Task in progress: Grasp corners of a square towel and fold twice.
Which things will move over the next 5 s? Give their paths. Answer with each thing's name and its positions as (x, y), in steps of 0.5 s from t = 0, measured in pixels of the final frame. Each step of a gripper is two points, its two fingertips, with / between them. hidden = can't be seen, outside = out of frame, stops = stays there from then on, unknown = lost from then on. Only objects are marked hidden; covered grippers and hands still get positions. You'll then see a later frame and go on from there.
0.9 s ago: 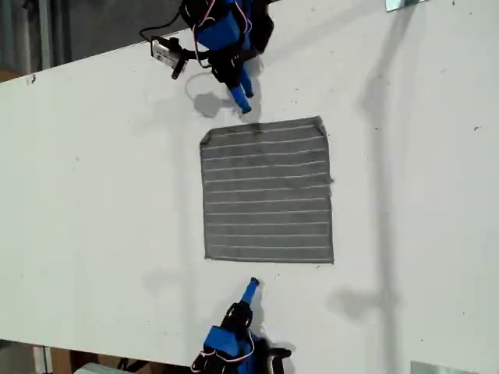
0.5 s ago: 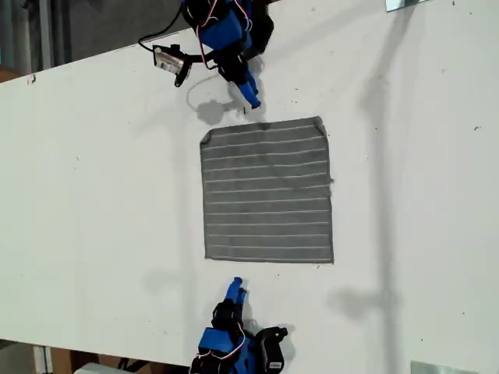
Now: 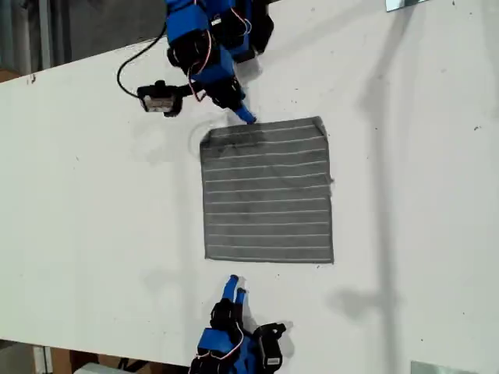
gray striped towel: (267, 192) (267, 192) (267, 192) (267, 192) (267, 189) (267, 189) (267, 188) (270, 186) (258, 187) (246, 188) (236, 188)
robot's left gripper: (241, 286)/(238, 278) (261, 283)/(263, 272) (283, 278)/(286, 267) (285, 278)/(288, 267) (293, 276)/(298, 265) (316, 243)/(325, 231) (321, 256)/(331, 242) (330, 242)/(335, 236) (326, 240)/(326, 239) (268, 242)/(268, 242) (222, 243)/(222, 242)
robot's right gripper: (243, 104)/(238, 85) (298, 101)/(285, 79) (321, 116)/(305, 96) (307, 117)/(292, 96) (312, 122)/(311, 122) (313, 121)/(313, 120) (314, 120)/(313, 120) (316, 117)/(316, 117) (312, 117)/(311, 117) (257, 133)/(257, 133) (207, 135)/(207, 135)

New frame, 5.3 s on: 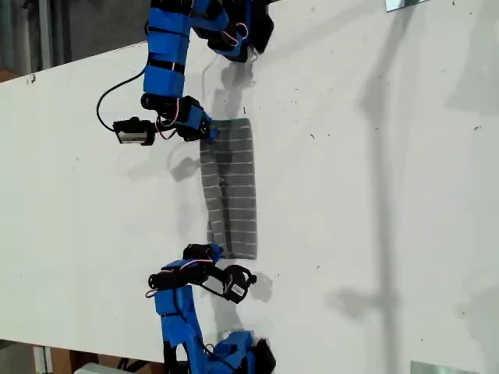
gray striped towel: (231, 188) (233, 189) (234, 190) (235, 188) (232, 176) (223, 153) (222, 161) (220, 172) stops
robot's left gripper: (218, 246)/(218, 246) (238, 257)/(239, 256) (234, 258)/(240, 239) (229, 276)/(233, 257) (236, 286)/(238, 269) (243, 285)/(244, 269) (246, 284)/(247, 269) (248, 287)/(248, 272) (247, 288)/(247, 274) (251, 295)/(249, 282) (264, 293)/(264, 282)
robot's right gripper: (212, 135)/(212, 135) (242, 122)/(242, 121) (233, 114)/(227, 96) (231, 114)/(224, 90) (233, 117)/(232, 116) (210, 93)/(210, 92) (199, 160)/(199, 159) (213, 183)/(212, 182) (194, 165)/(188, 147) (247, 120)/(247, 101) (264, 98)/(267, 81)

